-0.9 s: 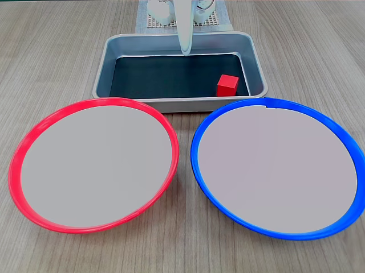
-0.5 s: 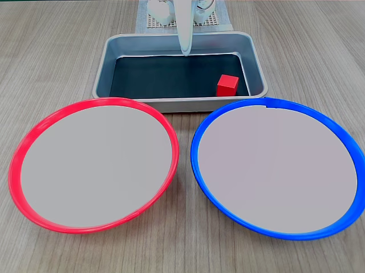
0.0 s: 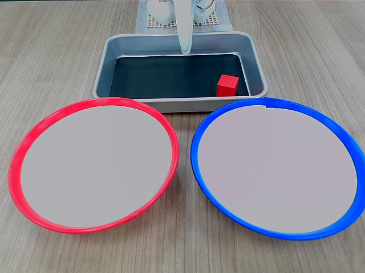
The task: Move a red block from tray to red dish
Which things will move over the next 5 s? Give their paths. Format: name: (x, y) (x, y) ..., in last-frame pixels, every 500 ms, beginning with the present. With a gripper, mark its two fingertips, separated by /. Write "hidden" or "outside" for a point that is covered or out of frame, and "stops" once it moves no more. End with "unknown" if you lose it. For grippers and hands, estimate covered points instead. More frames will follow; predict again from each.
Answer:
red block: (227, 86) (227, 86) (227, 86) (227, 86) (226, 88) (226, 89) (227, 90) (227, 91) (172, 90) (117, 88) (109, 139)
white robot gripper: (186, 52)/(186, 56) (192, 54)/(202, 54) (197, 56)/(219, 52) (203, 58)/(235, 49) (205, 80)/(228, 67) (207, 102)/(220, 85) (218, 102)/(230, 88) (221, 102)/(232, 89) (169, 103)/(175, 87) (116, 103)/(117, 86) (133, 144)/(109, 125)

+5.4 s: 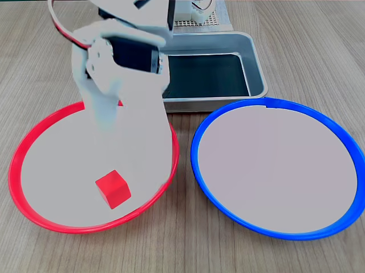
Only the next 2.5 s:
white robot gripper: (159, 185)/(113, 164) outside (194, 47)/(195, 50) (193, 49)/(194, 52) (192, 50)/(192, 53) (190, 52)/(191, 55)

